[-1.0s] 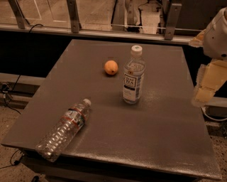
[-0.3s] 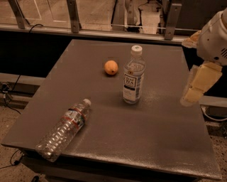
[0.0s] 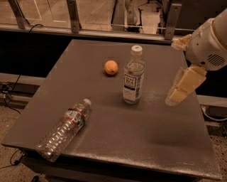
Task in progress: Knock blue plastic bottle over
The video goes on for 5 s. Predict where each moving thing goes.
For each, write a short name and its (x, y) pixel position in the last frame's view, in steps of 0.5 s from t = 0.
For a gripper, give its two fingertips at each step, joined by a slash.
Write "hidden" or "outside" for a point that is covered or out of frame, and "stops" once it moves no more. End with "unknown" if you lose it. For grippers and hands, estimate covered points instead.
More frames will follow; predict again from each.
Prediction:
blue-labelled plastic tea bottle: (134, 76) (134, 76) (134, 76) (134, 76) (134, 76) (134, 76) (133, 73) (134, 67) (139, 54) (135, 49) (131, 54)
robot gripper: (169, 102)/(173, 45) (153, 98)/(165, 43) (150, 94)/(165, 39) (139, 89)/(156, 39) (129, 86)/(146, 44) (123, 80)/(138, 52) (123, 72)/(132, 56) (123, 63)/(130, 52) (124, 52)/(132, 41) (118, 49)/(125, 37) (112, 54)/(120, 43)

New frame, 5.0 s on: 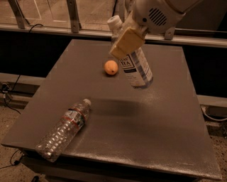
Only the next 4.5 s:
blue-labelled plastic tea bottle: (131, 54) (137, 68) (146, 85) (150, 97) (150, 105) (148, 110) (145, 109) (141, 109) stops
robot gripper: (112, 54)/(120, 43) (117, 67)/(124, 55) (127, 85)/(131, 71) (131, 99)/(133, 85) (131, 110)/(132, 95) (130, 117)/(131, 99) (129, 120)/(130, 94) (127, 123)/(129, 88) (133, 119)/(131, 74) (145, 114)/(136, 67)

